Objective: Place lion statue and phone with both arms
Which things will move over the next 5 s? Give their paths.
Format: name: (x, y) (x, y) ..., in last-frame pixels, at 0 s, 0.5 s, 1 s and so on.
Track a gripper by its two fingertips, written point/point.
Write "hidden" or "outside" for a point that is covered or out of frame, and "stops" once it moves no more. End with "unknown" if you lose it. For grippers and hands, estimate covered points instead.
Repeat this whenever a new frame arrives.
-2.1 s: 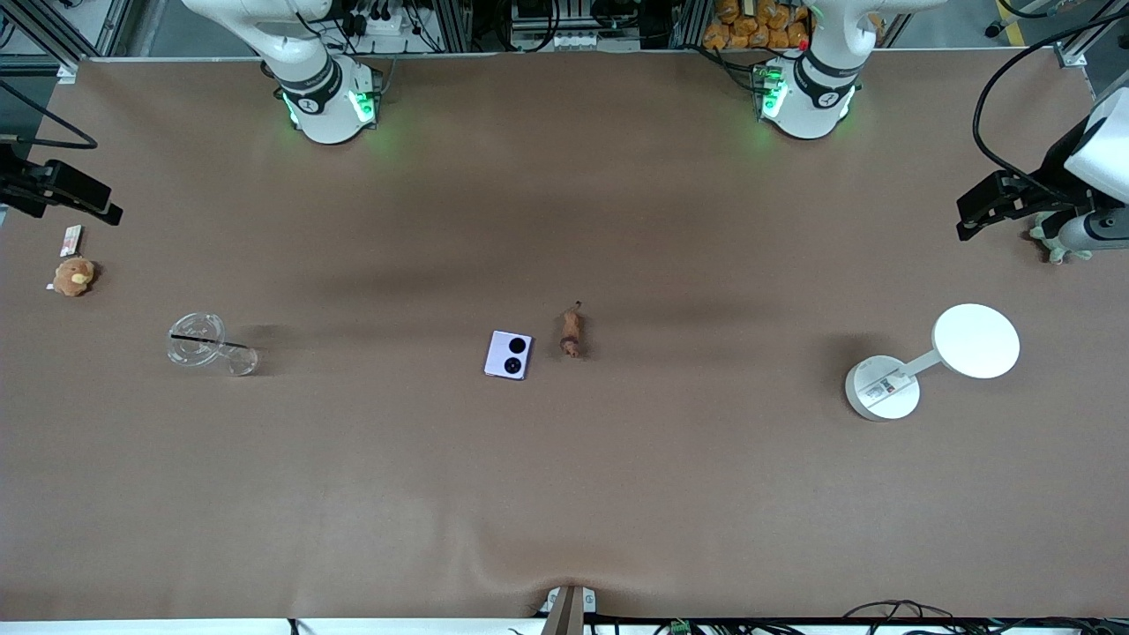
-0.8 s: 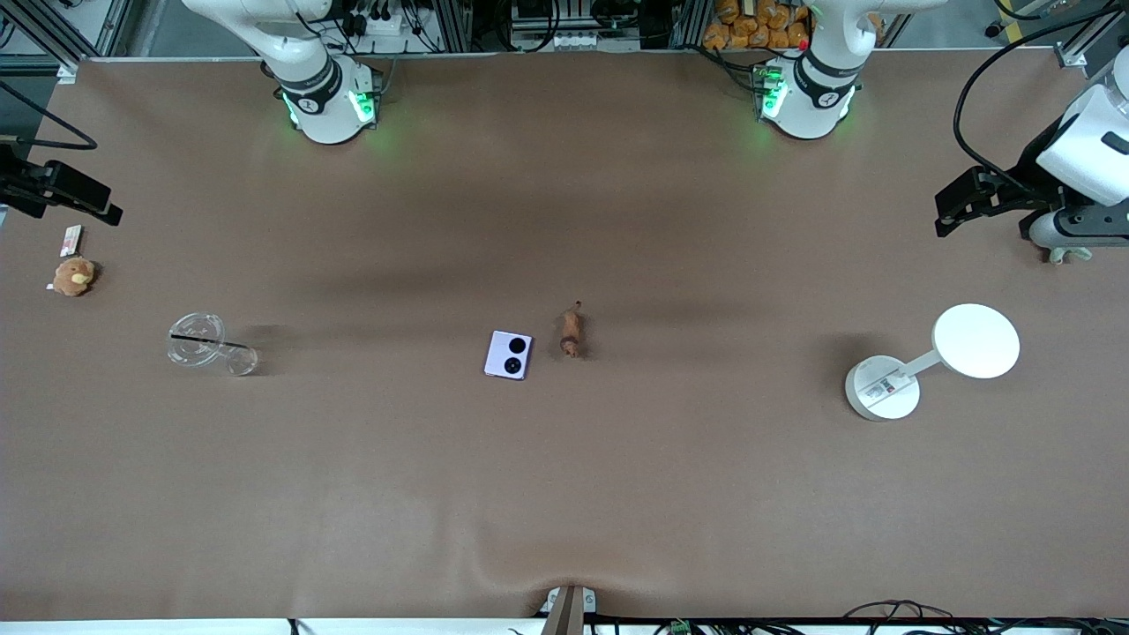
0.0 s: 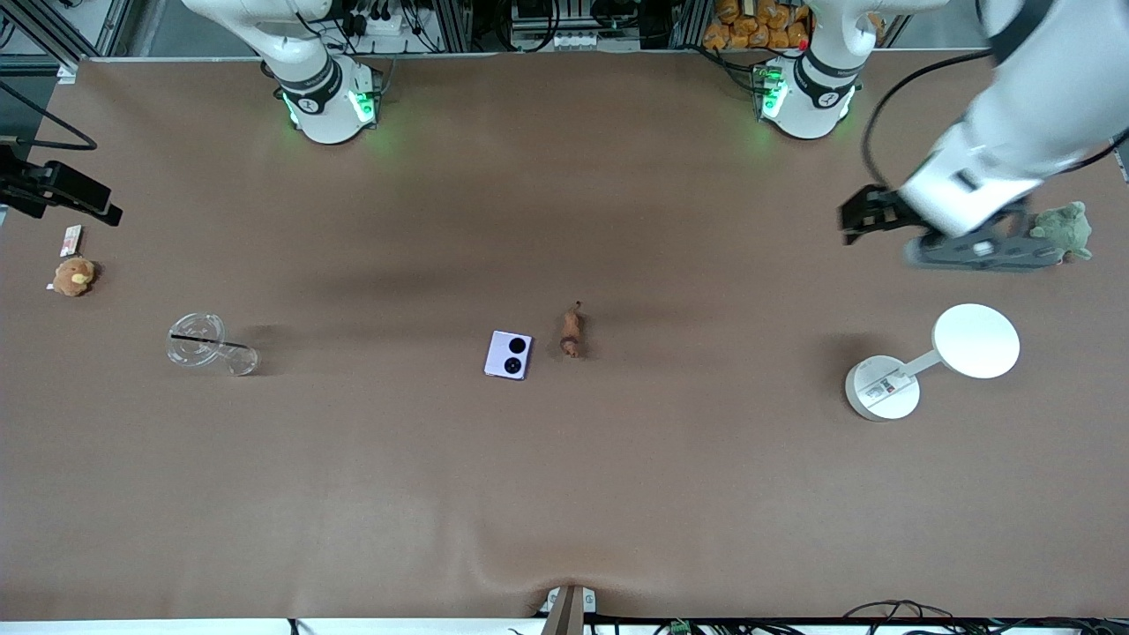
robot's left gripper: (849, 242)/(921, 245) (748, 266)/(814, 271) (674, 277)/(736, 277) (650, 295)/(709, 297) (622, 292)/(678, 294) (594, 288)/(646, 290) (558, 319)/(609, 320) (555, 337)/(603, 340) (552, 346)/(598, 349) (561, 347)/(580, 348) (575, 359)/(594, 360)
robot's right gripper: (47, 212)/(117, 218) (46, 212)/(116, 218) (46, 212)/(116, 218) (46, 212)/(116, 218) (46, 212)/(116, 218) (45, 212)/(116, 218) (46, 212)/(116, 219) (47, 213)/(117, 220) (52, 214)/(122, 220) (122, 238)/(192, 235) (279, 299)/(337, 287)

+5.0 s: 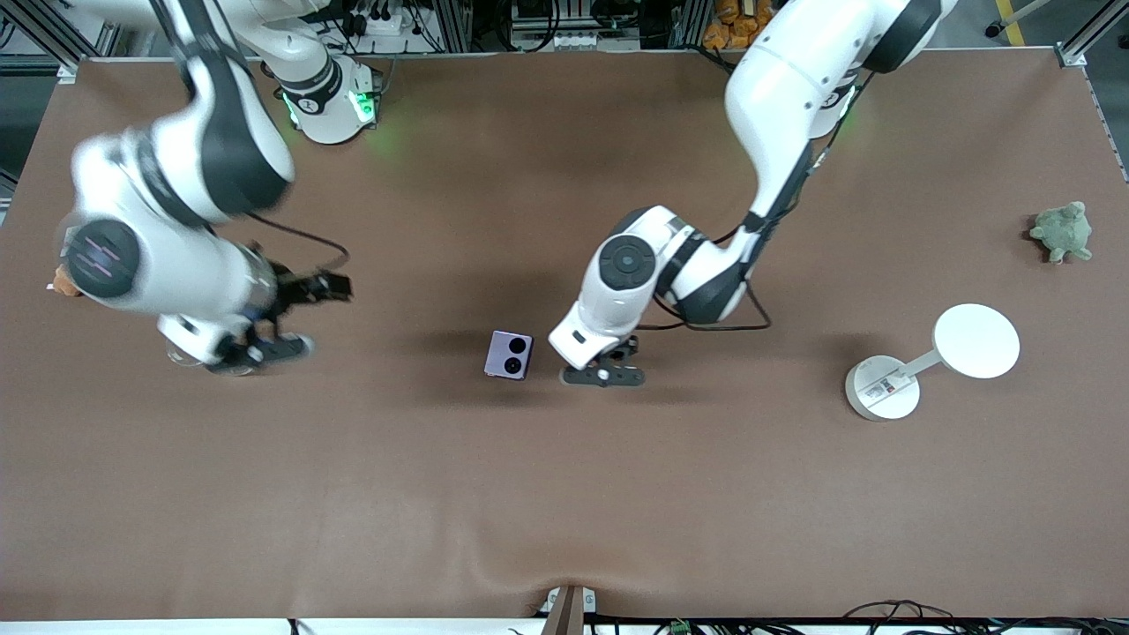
brown lion statue: hidden hidden hidden (776, 367) (794, 370) hidden hidden hidden hidden (822, 383) (822, 383)
lavender flip phone: (508, 355) (508, 355) (508, 355) (508, 355) (508, 355) (508, 355) (508, 355) (479, 366) (446, 378) (413, 390) (311, 390)
robot's left gripper: (580, 361)/(599, 362) (639, 381)/(660, 379) (685, 379)/(707, 375) (762, 388)/(784, 384) (795, 390)/(816, 386) (805, 396)/(825, 396) (826, 399)/(846, 402) (814, 398)/(833, 401) (815, 398)/(834, 402) (803, 399)/(850, 408) (816, 387)/(873, 396)
robot's right gripper: (289, 307)/(346, 295) (379, 362)/(428, 354) (451, 356)/(499, 357) (479, 362)/(524, 363) (489, 352)/(533, 356) (482, 351)/(526, 356) (497, 346)/(540, 354) (486, 354)/(529, 362) (487, 357)/(525, 364) (406, 386)/(450, 391) (276, 395)/(323, 394)

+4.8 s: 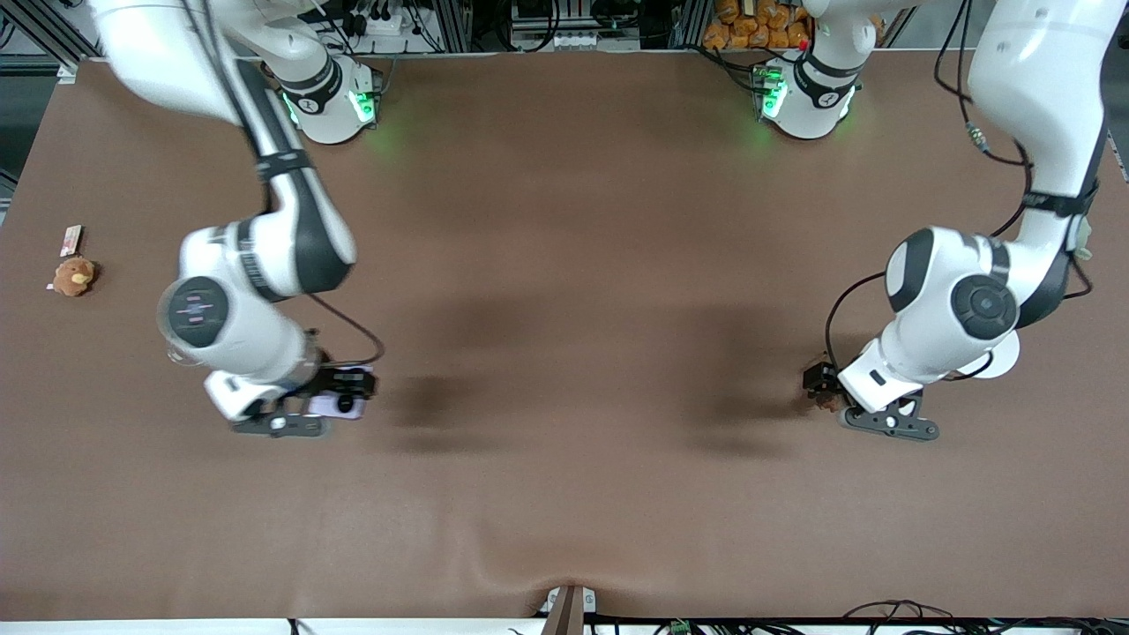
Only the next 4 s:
lavender flip phone: (341, 393) (252, 384) (281, 367) (296, 369) stops
robot's left gripper: (814, 395)/(867, 404) (833, 368)/(896, 378) (884, 328)/(959, 335) (925, 271)/(1012, 273) (937, 228)/(1021, 228) (944, 212)/(1028, 211) (955, 204)/(1038, 201) (973, 202)/(1052, 197) (973, 202)/(1053, 196)
robot's right gripper: (318, 392)/(365, 394) (233, 387)/(278, 384) (264, 369)/(304, 367) (269, 365)/(313, 363) (226, 374)/(276, 368) (141, 324)/(200, 317) (94, 265)/(158, 264) (60, 236)/(130, 238) (44, 230)/(116, 233)

